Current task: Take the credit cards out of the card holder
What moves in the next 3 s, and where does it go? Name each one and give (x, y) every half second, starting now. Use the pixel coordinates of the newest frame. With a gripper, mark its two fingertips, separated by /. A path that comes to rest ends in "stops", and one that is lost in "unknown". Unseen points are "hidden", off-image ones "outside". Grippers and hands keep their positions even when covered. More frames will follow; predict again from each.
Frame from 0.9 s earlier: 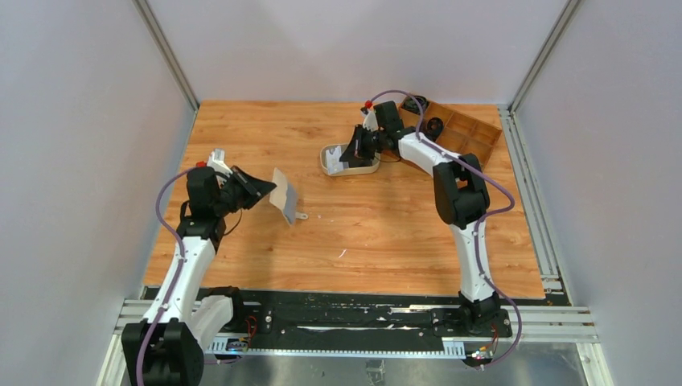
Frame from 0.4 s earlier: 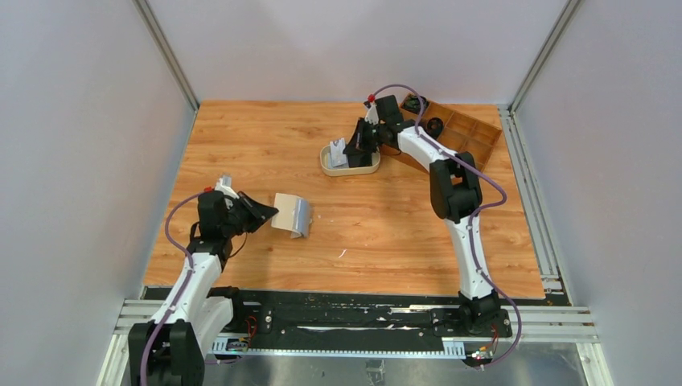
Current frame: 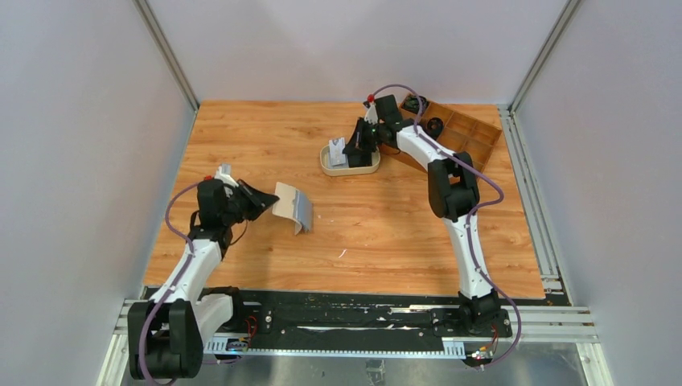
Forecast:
beige card holder with blue sleeves: (293, 207) (305, 168) (311, 211) (299, 212) (289, 220) stops
robot's left gripper: (277, 196)/(277, 196) (289, 158)/(289, 158) (294, 210)/(294, 210) (275, 201)/(275, 201) (254, 218)/(275, 207) (240, 184)/(267, 174) (226, 175)/(257, 168)
robot's right gripper: (345, 152)/(345, 152) (344, 162)/(344, 162) (343, 162)/(345, 162) (342, 153)/(355, 155) (349, 138)/(366, 136) (375, 184)/(398, 179) (398, 190)/(426, 186)

